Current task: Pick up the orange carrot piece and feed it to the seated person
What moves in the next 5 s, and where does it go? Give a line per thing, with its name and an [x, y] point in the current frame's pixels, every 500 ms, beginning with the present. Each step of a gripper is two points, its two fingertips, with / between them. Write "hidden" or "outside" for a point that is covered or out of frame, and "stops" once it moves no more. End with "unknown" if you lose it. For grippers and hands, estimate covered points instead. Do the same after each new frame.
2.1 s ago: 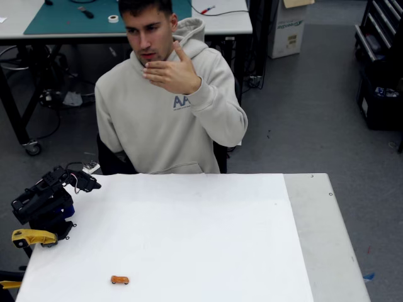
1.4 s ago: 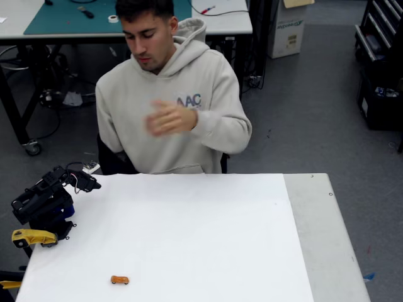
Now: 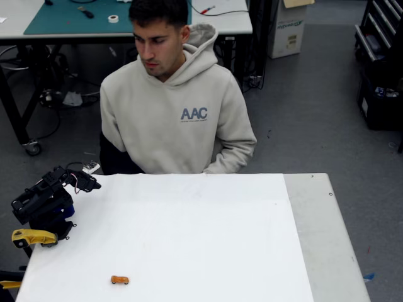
gripper: [104, 188]/[104, 188] [104, 188]/[104, 188] [104, 188]/[104, 188] [107, 190]/[107, 190] [126, 191]/[126, 191] [131, 226]/[131, 226] [120, 251]/[120, 251] [111, 273]/[111, 273] [113, 280]/[113, 280] [114, 280]/[111, 281] [114, 281]/[106, 283]

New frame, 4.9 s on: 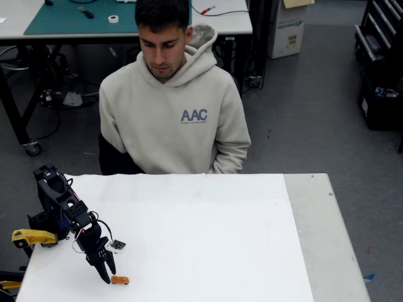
orange carrot piece: [120, 279] [120, 279] [120, 279] [120, 279] [120, 279] [127, 276] [150, 254] [174, 213] [180, 160] [170, 120] [157, 102]
gripper: [114, 281]/[106, 283] [120, 276]/[111, 279] [117, 285]/[108, 286] [117, 285]/[109, 286] [117, 285]/[114, 285] [120, 285]/[117, 285] [144, 264]/[141, 266] [173, 211]/[171, 215] [182, 158]/[181, 162] [170, 118]/[171, 121] [159, 104]/[161, 107]

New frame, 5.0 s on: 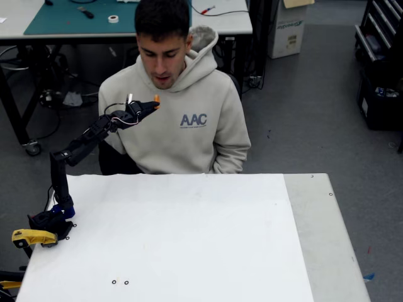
orange carrot piece: [157, 102] [165, 96] [165, 93] [164, 91] [163, 89] [163, 87] [164, 86] [164, 84] stops
gripper: [159, 104]/[161, 107] [166, 97]/[168, 100] [165, 93]/[168, 96] [163, 90]/[165, 93] [162, 89]/[164, 91] [160, 87]/[169, 97] [162, 88]/[171, 98] [171, 96]/[178, 105] [172, 98]/[172, 99] [180, 116]/[180, 116] [153, 135]/[153, 135]

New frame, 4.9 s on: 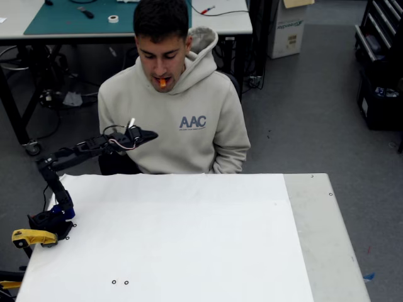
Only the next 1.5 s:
gripper: [160, 130]/[160, 130] [129, 145]/[129, 145] [111, 142]/[111, 142] [115, 161]/[115, 161]

